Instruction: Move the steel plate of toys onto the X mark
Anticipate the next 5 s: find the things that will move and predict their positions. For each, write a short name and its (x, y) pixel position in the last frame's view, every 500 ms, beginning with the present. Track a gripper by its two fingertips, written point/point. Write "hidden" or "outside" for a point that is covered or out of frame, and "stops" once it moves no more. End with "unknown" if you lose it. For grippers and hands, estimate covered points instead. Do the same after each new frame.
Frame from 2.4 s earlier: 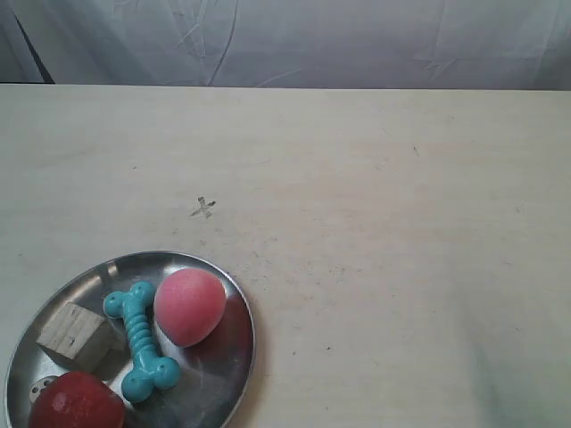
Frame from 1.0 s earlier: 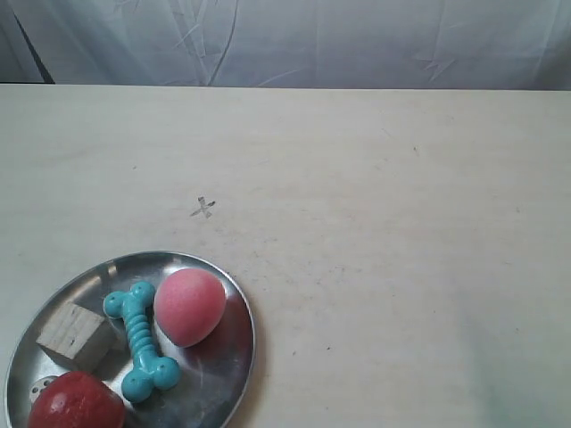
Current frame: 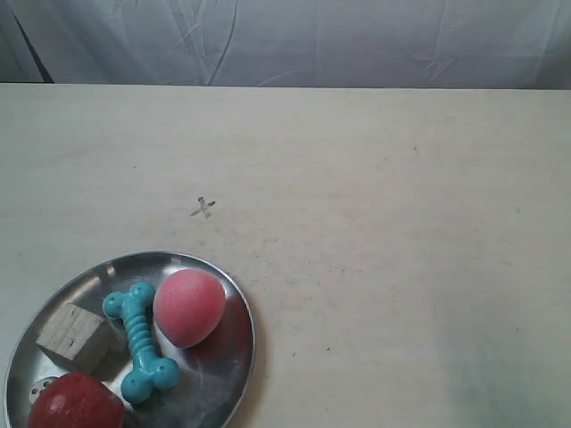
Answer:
robot's left gripper: outside outside (33, 247)/(33, 247) outside/(20, 297) outside/(34, 362) outside/(36, 358) outside/(33, 359) (5, 386)/(53, 374) (12, 388)/(59, 375) (17, 387)/(64, 373) (19, 386)/(55, 377)
robot's right gripper: outside (505, 114)/(505, 114) (408, 167)/(434, 168) (314, 263)/(352, 263) (286, 318)/(322, 319) (259, 334)/(295, 334) (249, 334)/(285, 336) (250, 331)/(285, 333) (237, 342)/(273, 341) (219, 352)/(257, 351) (231, 359)/(239, 359)

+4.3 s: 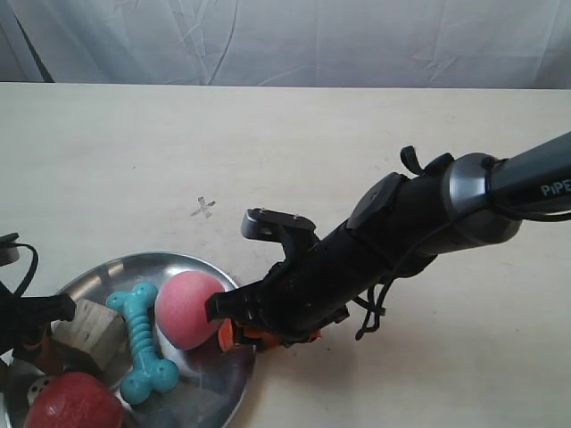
steel plate of toys: (130, 353) (131, 352) (132, 351) (133, 350) (130, 344) (135, 299) (151, 244) (189, 201) (196, 206) (199, 209) (202, 212)
robot's left gripper: (15, 387)/(62, 374) (18, 387)/(64, 374) (28, 382)/(43, 380) (31, 381)/(44, 380) (29, 372)/(41, 371) (27, 330)/(35, 330) (51, 230)/(59, 229) (108, 208)/(114, 207) (114, 206)/(141, 200) (114, 209)/(143, 203) (91, 185)/(94, 185)
robot's right gripper: (221, 346)/(258, 344) (215, 354)/(251, 357) (232, 360)/(240, 361) (227, 354)/(235, 354) (225, 353)/(232, 354) (233, 334)/(237, 335) (237, 245)/(240, 247) (263, 215)/(265, 216) (259, 212)/(279, 223) (267, 210)/(291, 222) (328, 178)/(332, 179)

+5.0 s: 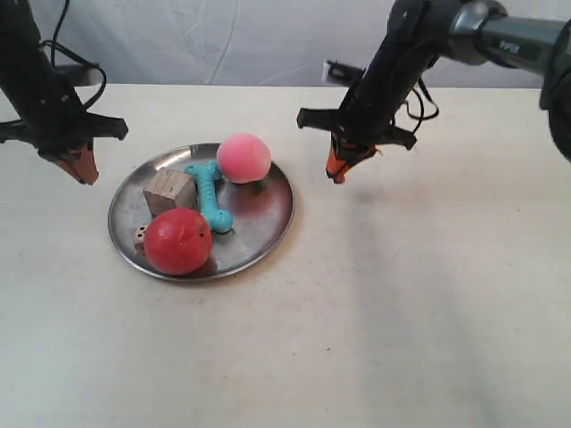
robot's left gripper: (91, 185)/(94, 185) outside (14, 87)/(15, 87) (15, 95)/(16, 96) (15, 95)/(16, 96) (15, 95)/(16, 96) (15, 95)/(16, 96) outside outside outside outside
robot's right gripper: (328, 178)/(332, 179) (382, 34)/(383, 34) (471, 167)/(471, 167) (479, 200)/(479, 200) (553, 223)/(553, 223) (569, 265)/outside stops

